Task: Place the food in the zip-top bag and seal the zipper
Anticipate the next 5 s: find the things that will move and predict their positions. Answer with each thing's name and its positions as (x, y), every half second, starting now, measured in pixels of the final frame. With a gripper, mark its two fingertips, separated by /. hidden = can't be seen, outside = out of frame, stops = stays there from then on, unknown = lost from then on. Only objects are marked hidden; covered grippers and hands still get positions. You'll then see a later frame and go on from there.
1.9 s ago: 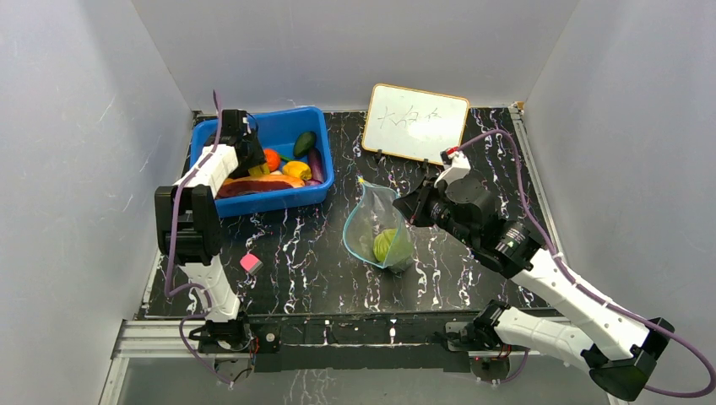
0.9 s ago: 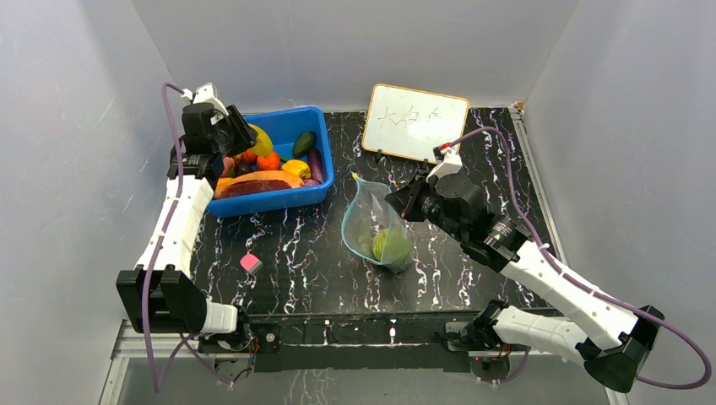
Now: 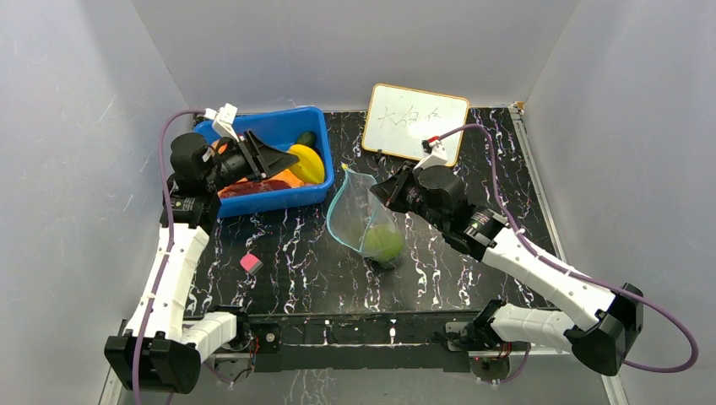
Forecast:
yellow star fruit: (307, 163) (334, 184) (344, 191) (344, 214) (349, 220) (352, 220) (343, 213) (355, 214) (375, 218) stops
clear zip-top bag: (366, 218) (362, 218) (354, 216) (349, 213) (350, 212) (354, 211) (352, 205) (360, 208) (371, 215) stops
green cabbage: (383, 242) (379, 241) (372, 239) (364, 240) (369, 240) (373, 239) (348, 232) (361, 233) (391, 238) stops
robot's left gripper: (292, 159)/(296, 158) (322, 178)/(325, 177) (332, 184)/(337, 185) (333, 187)/(346, 191) (316, 179)/(334, 183) (321, 201)/(329, 203) (341, 191)/(341, 191) (339, 196)/(342, 196) (313, 187)/(338, 184) (274, 175)/(303, 163) (255, 160)/(273, 144)
robot's right gripper: (373, 187)/(373, 187) (370, 187)/(370, 187) (368, 187)/(368, 187) (366, 186)/(366, 186) (370, 185)/(370, 185) (371, 187)/(371, 187) (379, 187)/(379, 187) (384, 190)/(384, 190) stops

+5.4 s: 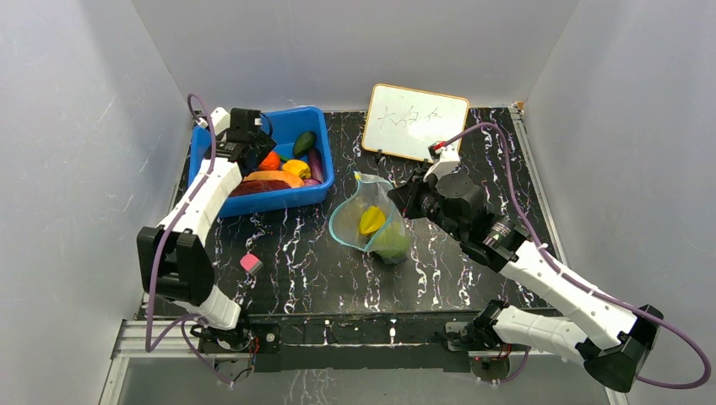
orange and dark red papaya slice: (260, 183) (260, 183) (260, 183) (259, 183) (259, 183) (258, 184) (258, 183) (258, 179) (260, 170) (265, 158) (275, 147)
robot's left gripper: (253, 162)/(266, 147) (260, 174)/(269, 159) (263, 183)/(272, 168) (259, 184)/(266, 170) (246, 183)/(254, 168) (248, 192)/(256, 179) (251, 185)/(253, 183) (247, 170)/(248, 168) (246, 159)/(247, 157) (257, 143)/(260, 140) (278, 138)/(280, 137)

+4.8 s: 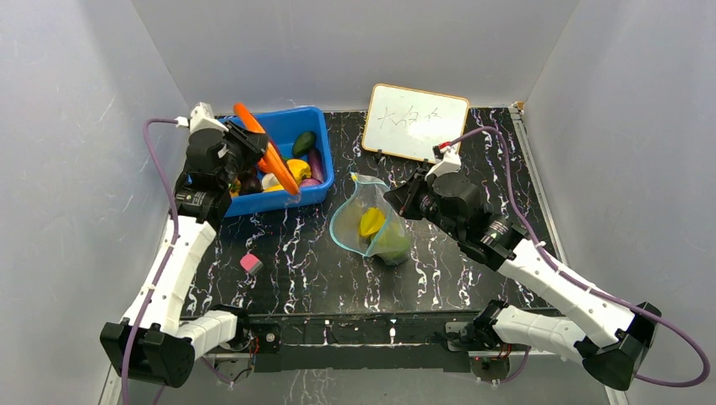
yellow star fruit: (371, 223) (363, 223) (344, 217) (346, 218) (359, 217) (363, 210) (359, 208) (356, 211) (353, 215) (352, 218) (358, 220)
orange and dark red papaya slice: (266, 151) (286, 141) (319, 140) (336, 161) (340, 171) (339, 196) (337, 211) (334, 215) (332, 218) stops
clear zip-top bag: (370, 220) (361, 220) (346, 216) (346, 216) (356, 216) (358, 214) (354, 215) (350, 217) stops
green cabbage: (390, 243) (382, 241) (360, 237) (364, 237) (377, 239) (380, 233) (372, 235) (370, 238) (369, 241) stops
robot's left gripper: (264, 139)/(266, 137) (282, 133)/(284, 132) (311, 130)/(312, 131) (328, 154)/(330, 156) (335, 166)/(337, 168) (337, 176)/(342, 183) (339, 180)/(342, 183) (337, 169)/(339, 171) (339, 173)/(341, 174) (336, 175)/(349, 179) (308, 184)/(325, 193)
robot's right gripper: (386, 194)/(386, 194) (376, 191)/(376, 191) (371, 184)/(371, 184) (369, 181)/(369, 181) (367, 180)/(367, 180) (367, 178)/(367, 178) (367, 179)/(367, 179) stops

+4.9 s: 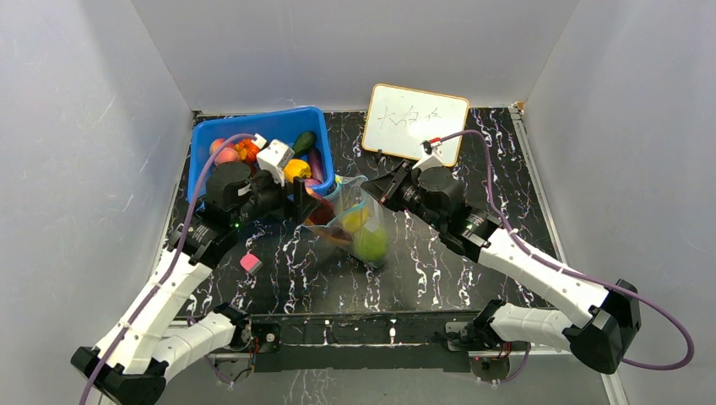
yellow star fruit: (357, 219) (363, 221) (372, 219) (361, 220) (363, 224) (357, 228) hidden hidden (351, 234) hidden hidden
orange and dark red papaya slice: (330, 220) (331, 218) (339, 233) (340, 237) (341, 216) (336, 227) stops
clear zip-top bag: (350, 222) (356, 224) (363, 226) (361, 225) (355, 223) (349, 228) (348, 231) (348, 231) (343, 230) stops
green cabbage: (370, 244) (377, 246) (393, 240) (387, 237) (380, 242) (373, 243) (369, 247) (369, 248) (365, 250) (360, 253) (359, 253)
robot's left gripper: (301, 189)/(319, 200) (299, 201)/(314, 222) (305, 209)/(318, 230) (325, 234)/(326, 236) (330, 205)/(331, 208) (326, 215)/(328, 216) (328, 221)/(330, 222) (339, 211)/(340, 211) (335, 208)/(337, 208) (338, 209)/(343, 211) (329, 199)/(340, 201)
robot's right gripper: (364, 183)/(364, 183) (368, 190)/(368, 190) (368, 195)/(368, 195) (367, 195)/(367, 195) (366, 189)/(366, 189) (357, 192)/(357, 192) (351, 194)/(351, 194) (354, 190)/(354, 190) stops

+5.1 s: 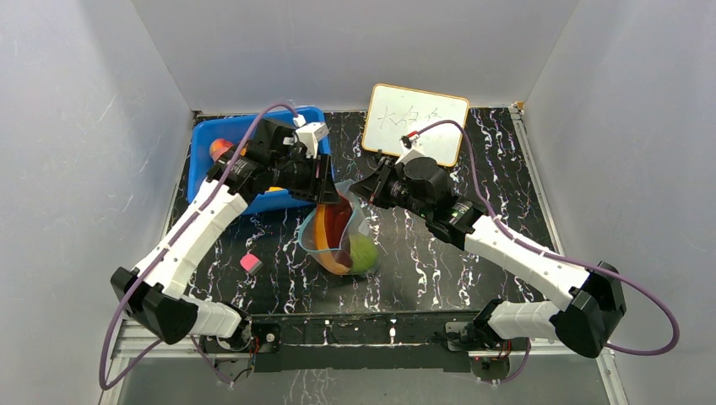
yellow star fruit: hidden hidden hidden (351, 230) (349, 230) (349, 230) (349, 230) (341, 230) (322, 230) (346, 228) hidden
orange and dark red papaya slice: (333, 233) (336, 231) (336, 228) (333, 225) (331, 222) (330, 222) (330, 222) (329, 215) (328, 201) (335, 200) (342, 204)
clear zip-top bag: (339, 230) (341, 230) (341, 230) (342, 228) (343, 227) (343, 227) (343, 227) (339, 223) (327, 215) (340, 214) (341, 218)
green cabbage: (359, 253) (360, 252) (362, 249) (363, 248) (364, 249) (364, 249) (364, 249) (349, 248) (317, 245) (346, 240) (346, 253)
robot's left gripper: (329, 198)/(340, 201) (335, 201)/(335, 201) (337, 196)/(338, 196) (323, 195)/(339, 197) (291, 205)/(306, 206) (289, 211)/(298, 208) (302, 217)/(309, 214) (311, 212)/(311, 212) (319, 199)/(319, 199) (325, 203)/(325, 203) (336, 201)/(336, 201)
robot's right gripper: (352, 186)/(352, 186) (351, 187)/(351, 187) (346, 188)/(346, 188) (352, 185)/(352, 185) (354, 184)/(354, 184) (353, 185)/(353, 185) (352, 186)/(352, 186) (353, 186)/(353, 186) (365, 183)/(365, 183) (355, 179)/(355, 179) (367, 189)/(367, 189)

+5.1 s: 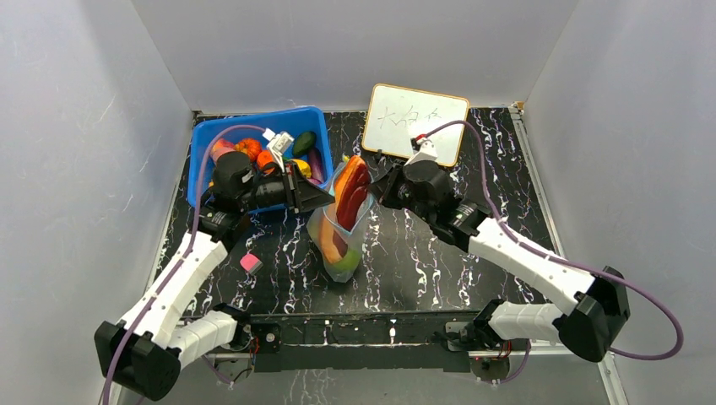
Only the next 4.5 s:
yellow star fruit: hidden (370, 219) (371, 220) (371, 220) (371, 221) (361, 218) (351, 216) (357, 225) stops
orange and dark red papaya slice: (343, 206) (341, 213) (341, 224) (341, 224) (341, 226) (337, 221) (334, 218) (339, 225) stops
clear zip-top bag: (340, 220) (349, 218) (355, 223) (356, 224) (357, 225) (350, 223) (342, 223) (347, 230) stops
green cabbage: (342, 258) (363, 242) (381, 241) (381, 242) (381, 243) (373, 242) (365, 241) (370, 247) (370, 255) (368, 256)
robot's left gripper: (335, 199)/(335, 199) (326, 204)/(328, 205) (318, 197)/(327, 200) (316, 197)/(328, 198) (318, 201)/(330, 199) (323, 202)/(324, 202) (330, 208)/(330, 208) (337, 206)/(338, 206) (329, 201)/(340, 201) (302, 204)/(318, 205)
robot's right gripper: (369, 186)/(369, 186) (362, 189)/(362, 189) (359, 192)/(359, 192) (358, 192)/(358, 192) (356, 192)/(356, 192) (354, 190)/(354, 190) (350, 186)/(350, 186) (340, 189)/(340, 189) (339, 191)/(339, 191) (345, 187)/(345, 187)

